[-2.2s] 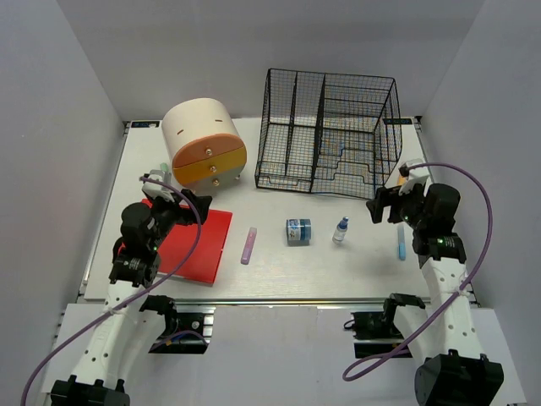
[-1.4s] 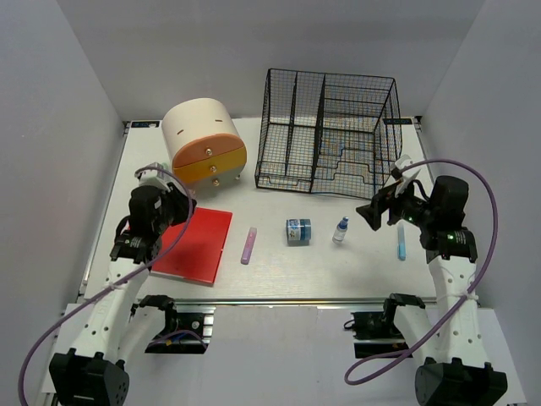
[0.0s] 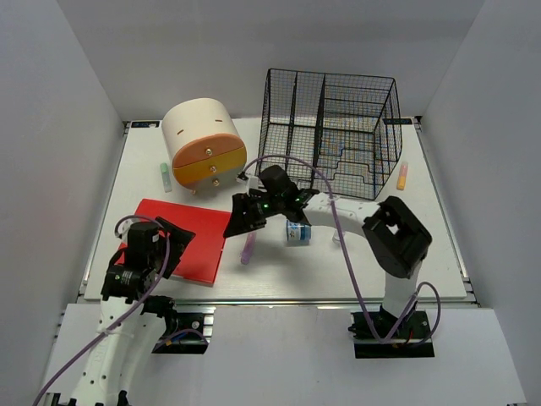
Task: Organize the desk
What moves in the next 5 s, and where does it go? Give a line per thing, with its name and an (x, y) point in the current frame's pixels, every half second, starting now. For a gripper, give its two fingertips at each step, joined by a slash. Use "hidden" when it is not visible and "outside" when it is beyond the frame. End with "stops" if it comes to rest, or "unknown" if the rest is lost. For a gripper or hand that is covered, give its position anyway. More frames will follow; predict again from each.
robot's right gripper: (223, 235)/(234, 233) (216, 239)/(222, 239) (212, 244)/(221, 245) (214, 248)/(223, 250) (215, 251)/(224, 253) (214, 251)/(221, 252) stops

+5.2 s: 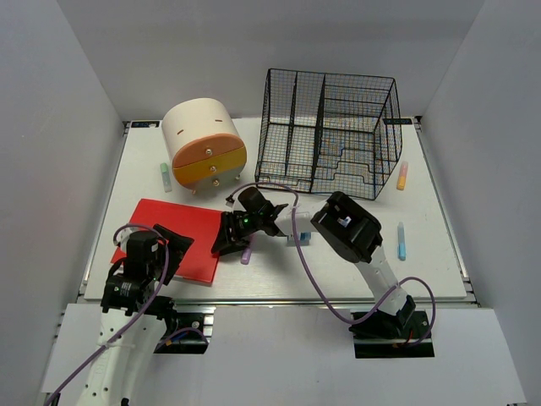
red folder: (174, 239) (172, 239) (170, 239) (170, 239) (170, 239) (170, 239) (170, 239) (168, 239) (167, 237) (164, 236) (162, 234)
robot's right gripper: (211, 252)/(218, 254) (210, 250)/(214, 252) (210, 250)/(214, 253) (211, 251)/(216, 254) (209, 253)/(214, 256) (206, 257)/(211, 260) (205, 257)/(210, 260) (203, 256)/(208, 259) (202, 255)/(206, 258) (201, 252)/(203, 253) (203, 251)/(203, 251)

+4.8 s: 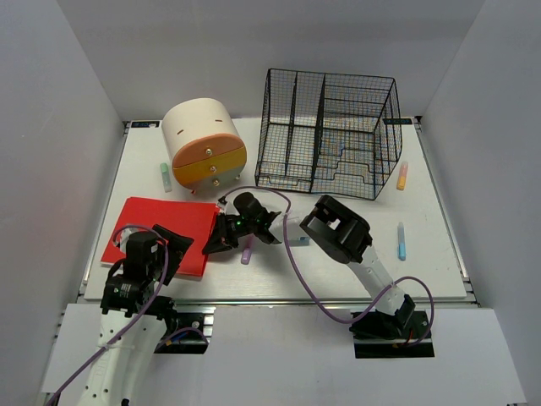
red folder: (161, 234) (168, 227) (176, 223) (179, 224) (181, 223) (184, 222) (183, 222) (178, 223) (167, 224) (152, 222) (140, 214)
robot's left gripper: (177, 263)/(191, 240) (180, 265)/(193, 241) (181, 265)/(193, 241) (184, 265)/(193, 241) (179, 257)/(184, 233) (179, 254)/(182, 233) (172, 249)/(173, 235) (168, 240)/(168, 235) (155, 239)/(155, 235) (139, 240)/(140, 235) (132, 230)/(135, 226)
robot's right gripper: (202, 252)/(202, 252) (206, 243)/(206, 243) (207, 231)/(207, 231) (209, 229)/(209, 229) (211, 229)/(211, 229) (213, 230)/(213, 230) (214, 230)/(214, 230) (214, 237)/(214, 237) (212, 234)/(215, 245) (205, 234)/(214, 241) (214, 219)/(226, 209)

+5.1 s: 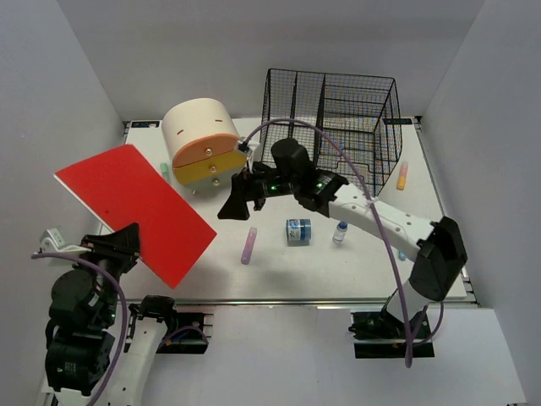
red folder: (138, 212) (169, 179) (201, 138) (219, 99) (241, 85) (261, 79) (274, 84) (280, 87) (281, 91) (281, 94) (278, 100)
robot's left gripper: (131, 225)/(134, 222) (158, 195)/(163, 194) (179, 142)/(184, 142) (196, 105)/(200, 106) (238, 89)/(243, 91) (248, 82)/(253, 83) (262, 89)/(268, 90) (270, 94)/(275, 95) (272, 102)/(277, 103) (273, 106)/(278, 108) (268, 111)/(273, 113)
robot's right gripper: (218, 215)/(229, 202) (262, 159)/(262, 159) (304, 124)/(304, 124) (314, 122)/(326, 114) (322, 121)/(334, 114) (326, 120)/(338, 114) (332, 119)/(344, 113) (333, 119)/(345, 114) (334, 127)/(345, 122) stops

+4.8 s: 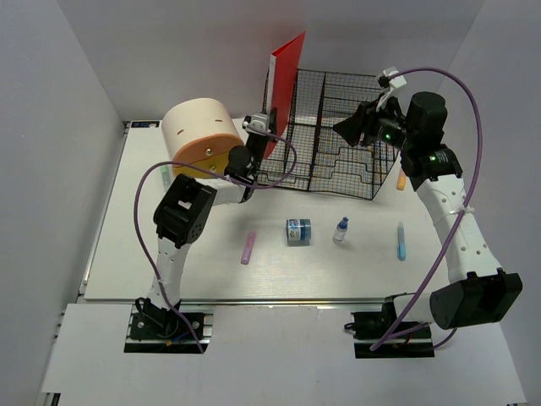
red folder: (280, 95) (276, 106) (275, 107) (275, 107) (275, 107) (275, 107) (275, 107) (276, 106) (277, 102) (277, 94) (274, 94)
robot's left gripper: (270, 106)/(275, 107) (267, 117)/(272, 118) (259, 128)/(278, 134) (256, 108)/(280, 114) (261, 84)/(286, 90) (263, 83)/(281, 87) (270, 92)/(274, 93) (272, 92)/(276, 93) (270, 96)/(273, 97) (271, 90)/(274, 91) (265, 93)/(268, 94)
robot's right gripper: (334, 126)/(345, 121) (332, 133)/(342, 128) (332, 134)/(342, 129) (333, 135)/(344, 130) (336, 135)/(346, 130) (339, 136)/(349, 130) (341, 136)/(352, 131) stops

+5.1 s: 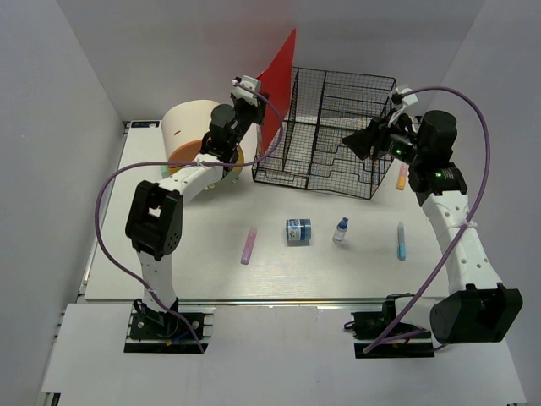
red folder: (274, 95) (275, 95) (274, 100) (274, 105) (277, 110) stops
robot's left gripper: (264, 92)/(267, 94) (265, 92)/(268, 94) (265, 97)/(268, 99) (265, 105)/(268, 106) (266, 110)/(269, 111) (255, 102)/(278, 112) (241, 80)/(262, 87) (201, 160)/(225, 155) (195, 164)/(209, 157) (200, 164)/(212, 159) (201, 155)/(211, 151)
robot's right gripper: (343, 138)/(354, 133) (344, 137)/(354, 132) (344, 137)/(354, 132) (344, 137)/(354, 132) (343, 139)/(354, 134) (343, 140)/(354, 134) (334, 158)/(347, 141) (317, 196)/(319, 181) (315, 197)/(315, 197) (317, 193)/(317, 193) (318, 192)/(318, 192)

